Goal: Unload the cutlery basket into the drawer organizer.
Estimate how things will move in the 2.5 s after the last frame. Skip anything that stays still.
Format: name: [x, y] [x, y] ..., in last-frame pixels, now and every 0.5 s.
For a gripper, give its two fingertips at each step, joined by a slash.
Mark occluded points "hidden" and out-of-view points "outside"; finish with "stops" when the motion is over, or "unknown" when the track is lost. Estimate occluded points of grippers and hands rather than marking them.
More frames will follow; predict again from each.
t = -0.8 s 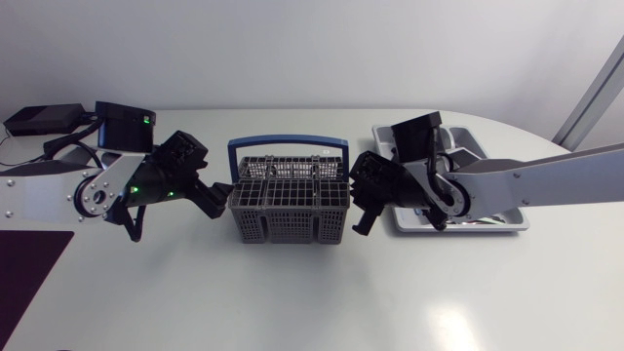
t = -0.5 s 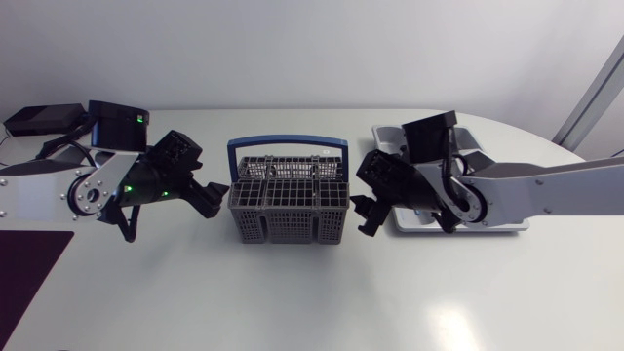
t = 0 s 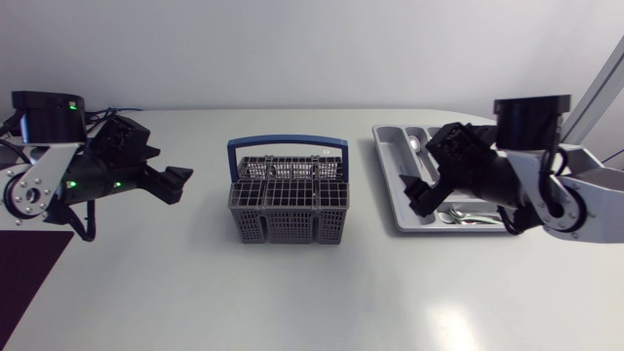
robot's left gripper: [163, 158]/[198, 181] [120, 144]/[165, 166] [95, 157]/[145, 180] [86, 181]/[140, 199] [82, 208]/[137, 217] [82, 219]/[136, 222]
robot's right gripper: [398, 180]/[430, 148] [468, 155]/[522, 130] [502, 171]/[568, 151] [505, 195]/[571, 180] [496, 210]/[556, 205] [491, 218]/[547, 217]

